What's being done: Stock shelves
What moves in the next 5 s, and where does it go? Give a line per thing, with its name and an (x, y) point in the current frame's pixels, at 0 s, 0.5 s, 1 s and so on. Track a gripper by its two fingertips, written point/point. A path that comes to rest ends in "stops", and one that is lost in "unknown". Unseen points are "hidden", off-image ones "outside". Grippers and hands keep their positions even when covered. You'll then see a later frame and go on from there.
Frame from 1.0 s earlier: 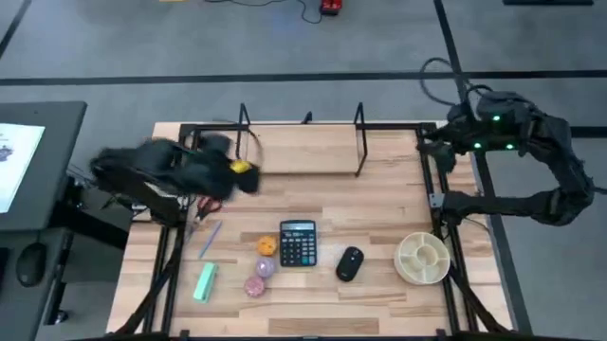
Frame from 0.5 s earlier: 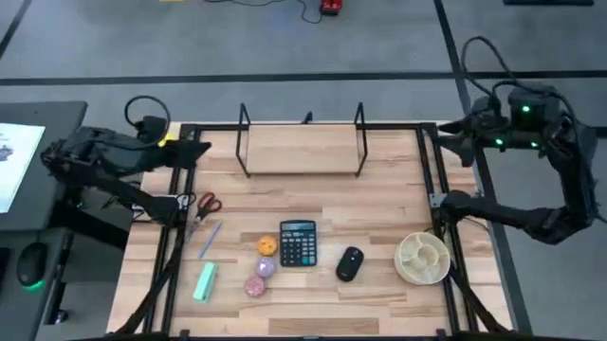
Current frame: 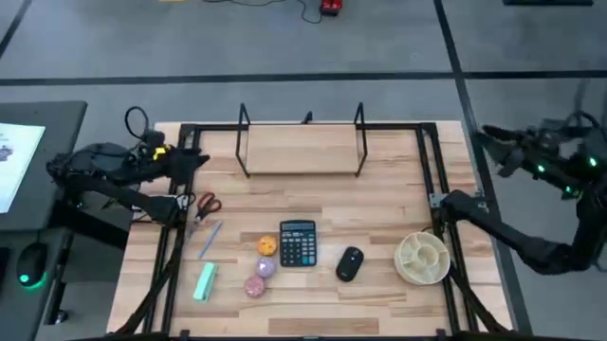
left gripper: (210, 156)/(209, 158) (214, 165)/(211, 177) (226, 179)/(221, 196) (237, 191)/(233, 210) (241, 196)/(241, 215) stops
right gripper: (475, 135)/(483, 127) (474, 142)/(479, 133) (468, 144)/(473, 139) (462, 147)/(466, 144) (459, 150)/(462, 148) (456, 146)/(459, 141) (439, 150)/(442, 139) (405, 175)/(407, 162) (384, 190)/(385, 176) (382, 188)/(384, 174) (380, 187)/(383, 173)

